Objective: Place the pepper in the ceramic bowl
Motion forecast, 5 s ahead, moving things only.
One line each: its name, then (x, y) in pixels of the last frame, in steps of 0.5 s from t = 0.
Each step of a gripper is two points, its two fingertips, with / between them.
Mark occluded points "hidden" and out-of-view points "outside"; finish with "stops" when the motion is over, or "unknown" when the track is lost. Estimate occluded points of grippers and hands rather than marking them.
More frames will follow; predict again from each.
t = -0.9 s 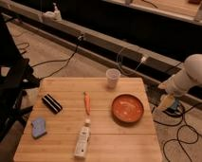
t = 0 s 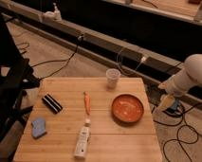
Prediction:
robot's right gripper: (161, 109)/(161, 89) (160, 109)/(161, 89) (161, 109)/(161, 89) (151, 106)/(151, 87) (128, 100)/(127, 81) (124, 99)/(123, 81) (119, 93)/(123, 76) (107, 93)/(114, 78) (98, 97)/(106, 83) (97, 99)/(105, 85) (89, 104)/(98, 90)

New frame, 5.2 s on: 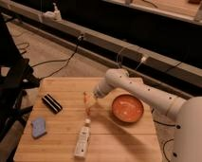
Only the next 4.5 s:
orange pepper: (87, 103) (87, 103) (87, 103) (89, 104) (92, 103) (100, 97) (115, 95) (129, 93) (132, 99) (128, 107)
robot's right gripper: (87, 106)/(95, 92) (85, 106)/(92, 95) (83, 106)/(91, 97) (84, 105)/(87, 102) (88, 99)/(88, 98) (97, 88)/(98, 87) (113, 85)/(114, 85) (125, 89)/(129, 85) (126, 97)/(134, 88) (125, 99)/(132, 90)

